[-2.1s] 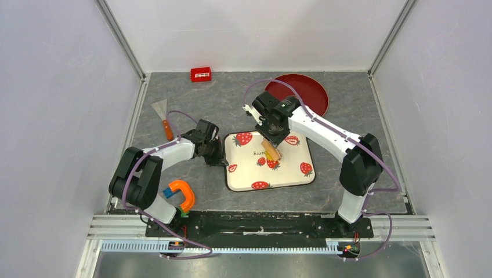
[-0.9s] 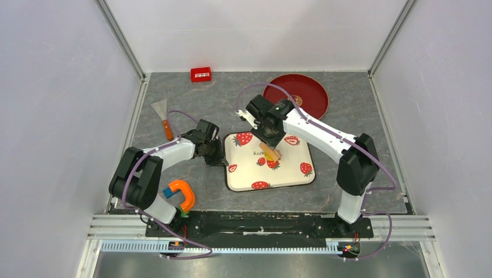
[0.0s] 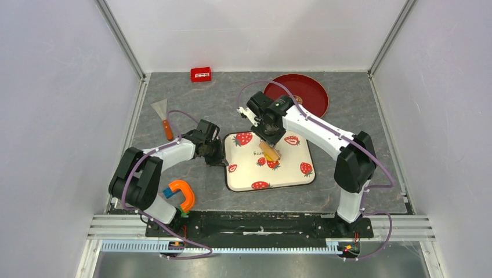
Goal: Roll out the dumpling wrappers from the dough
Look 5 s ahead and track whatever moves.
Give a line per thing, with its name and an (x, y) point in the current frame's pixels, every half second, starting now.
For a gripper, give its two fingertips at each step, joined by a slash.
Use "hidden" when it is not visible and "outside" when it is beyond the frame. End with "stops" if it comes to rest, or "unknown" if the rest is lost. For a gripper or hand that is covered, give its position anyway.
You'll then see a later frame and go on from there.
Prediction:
wooden dough roller: (271, 147) (270, 147) (270, 139) (271, 142) (272, 144) (273, 144) (273, 145) (271, 147) (270, 148) (264, 153) (254, 162)
yellow dough: (271, 155) (271, 155) (274, 154) (274, 155) (274, 155) (274, 155) (274, 155) (274, 156) (272, 156) (268, 160) (260, 169)
robot's right gripper: (271, 148)/(275, 143) (270, 144)/(274, 140) (272, 136)/(276, 132) (272, 139)/(277, 135) (273, 143)/(278, 139) (274, 146)/(279, 142) (274, 147)/(278, 143) (273, 148)/(277, 144) (272, 149)/(276, 145) (263, 158)/(267, 155) (261, 157)/(265, 155)

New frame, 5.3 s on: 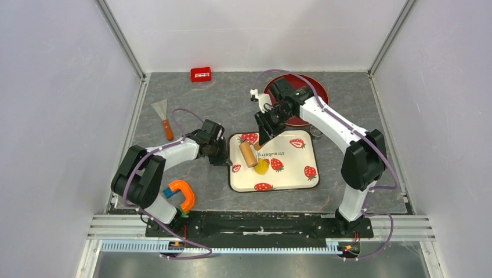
wooden dough roller: (254, 150) (267, 151) (264, 154) (262, 156) (259, 158) (258, 158) (267, 154) (277, 146) (288, 142) (287, 143) (286, 147)
yellow dough: (261, 166) (261, 167) (259, 168) (258, 169) (257, 170) (256, 170) (262, 165) (274, 158) (278, 156) stops
robot's right gripper: (260, 143)/(264, 141) (273, 147)/(277, 145) (268, 152)/(272, 150) (267, 157)/(271, 154) (264, 159)/(268, 155) (263, 156)/(267, 153) (272, 149)/(277, 146) (281, 142)/(286, 139) (290, 139)/(296, 135) (294, 137)/(300, 133) (288, 144)/(294, 140)

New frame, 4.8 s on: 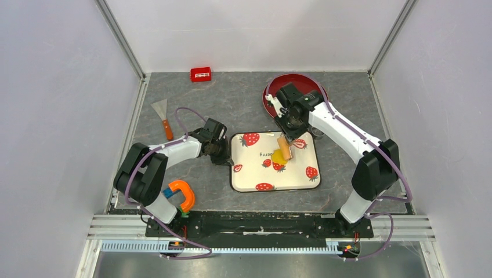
wooden dough roller: (287, 144) (285, 148) (284, 149) (282, 149) (280, 149) (278, 148) (278, 140) (278, 145) (277, 149) stops
robot's right gripper: (289, 141)/(295, 138) (287, 147)/(292, 144) (287, 150)/(292, 146) (285, 150)/(289, 147) (282, 151)/(286, 148) (279, 145)/(284, 142) (282, 135)/(287, 132) (280, 140)/(285, 138) (280, 145)/(285, 143) stops

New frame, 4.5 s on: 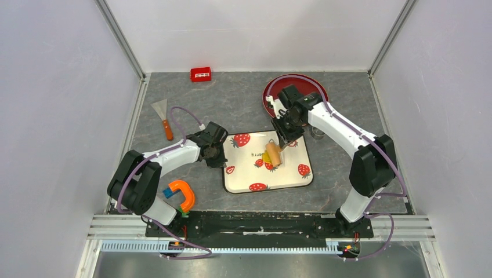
strawberry-print tray: (268, 161) (268, 161) (268, 161) (266, 161) (264, 160) (262, 159) (261, 158) (261, 158) (261, 158) (259, 158) (256, 157)
robot's left gripper: (223, 165)/(223, 165) (223, 165)/(223, 165) (223, 165)/(223, 165) (221, 163)/(221, 163) (219, 162)/(219, 162) (216, 160)/(216, 160) (215, 159)/(215, 159) (215, 159)/(215, 159) (215, 159)/(215, 159) (215, 159)/(215, 159) (210, 157)/(210, 157)
robot's right gripper: (283, 146)/(288, 144) (284, 145)/(289, 143) (285, 145)/(291, 143) (285, 145)/(290, 143) (284, 145)/(289, 143) (284, 144)/(289, 143) (284, 144)/(289, 143) (285, 144)/(290, 143) (286, 144)/(292, 143) (288, 144)/(293, 143) (294, 143)/(300, 142)

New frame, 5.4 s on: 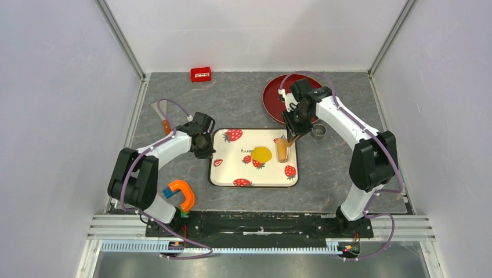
wooden dough roller: (287, 146) (275, 135) (260, 140) (257, 144) (251, 149) (247, 155) (250, 151) (255, 141) (257, 139) (253, 142) (243, 145)
robot's right gripper: (291, 140)/(296, 138) (280, 119)/(285, 117) (262, 136)/(266, 134) (260, 140)/(265, 137) (260, 145)/(264, 141) (251, 151)/(255, 148) (254, 145)/(258, 142) (264, 129)/(268, 127) (264, 137)/(268, 135) (264, 145)/(268, 142) (252, 147)/(255, 145)

